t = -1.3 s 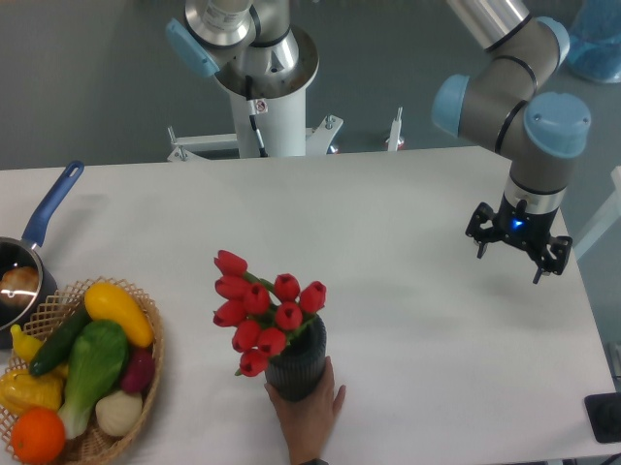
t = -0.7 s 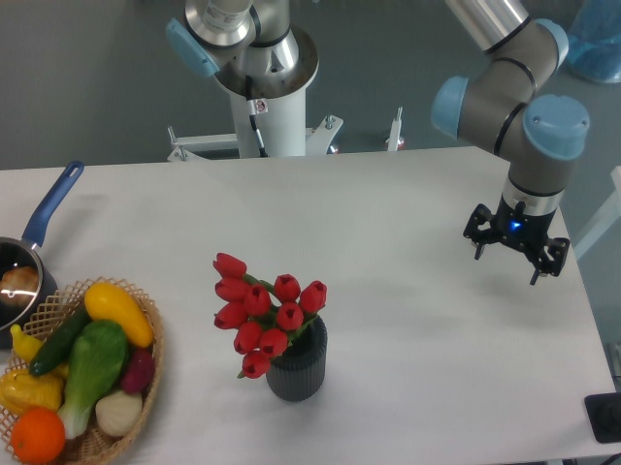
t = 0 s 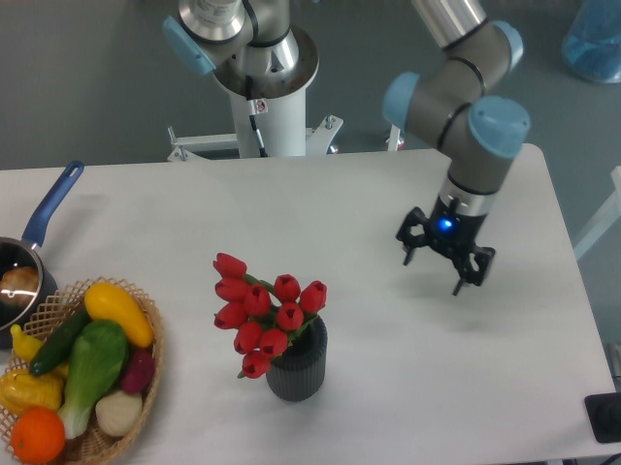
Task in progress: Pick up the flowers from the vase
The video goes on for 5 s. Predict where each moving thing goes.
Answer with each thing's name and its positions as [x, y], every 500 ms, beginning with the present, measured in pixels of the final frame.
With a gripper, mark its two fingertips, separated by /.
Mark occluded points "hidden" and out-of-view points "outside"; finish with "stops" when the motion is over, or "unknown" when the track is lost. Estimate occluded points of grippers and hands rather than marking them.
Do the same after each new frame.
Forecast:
red tulip bouquet: [271, 315] [271, 315] [271, 315] [271, 315] [271, 315] [271, 315] [271, 315] [264, 311] [269, 312] [271, 305] [271, 286]
dark ribbed vase: [296, 357] [296, 357] [296, 357] [296, 357] [296, 357] [296, 357] [296, 357] [294, 355] [291, 346] stops
gripper: [458, 295]/[413, 267] [407, 288]/[360, 258] [350, 297]/[304, 259] [327, 299]/[282, 258] [318, 299]/[272, 257] [335, 318]/[289, 275] [321, 330]/[277, 284] [297, 326]/[276, 304] [291, 317]/[287, 313] [293, 311]/[289, 307] [290, 292]/[286, 288]

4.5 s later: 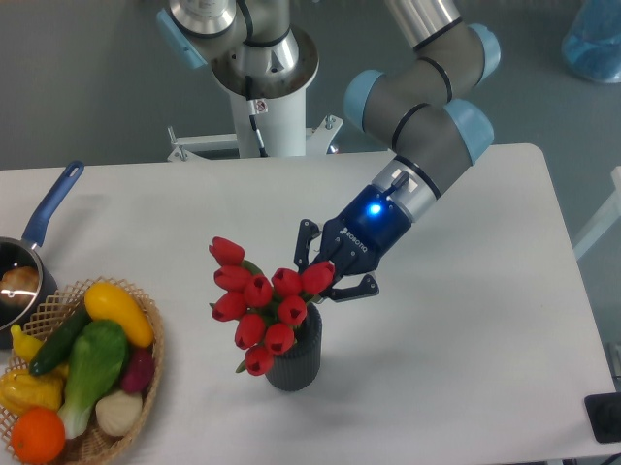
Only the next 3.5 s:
red tulip bouquet: [271, 305] [271, 286] [269, 261] [266, 234] [283, 207] [377, 203] [484, 209] [507, 219]
gripper: [293, 311]/[289, 307] [290, 292]/[286, 288] [292, 270]/[288, 266] [287, 254]/[282, 250] [301, 232]/[296, 227] [363, 206]/[358, 202] [506, 214]/[500, 211] [526, 225]/[523, 224]

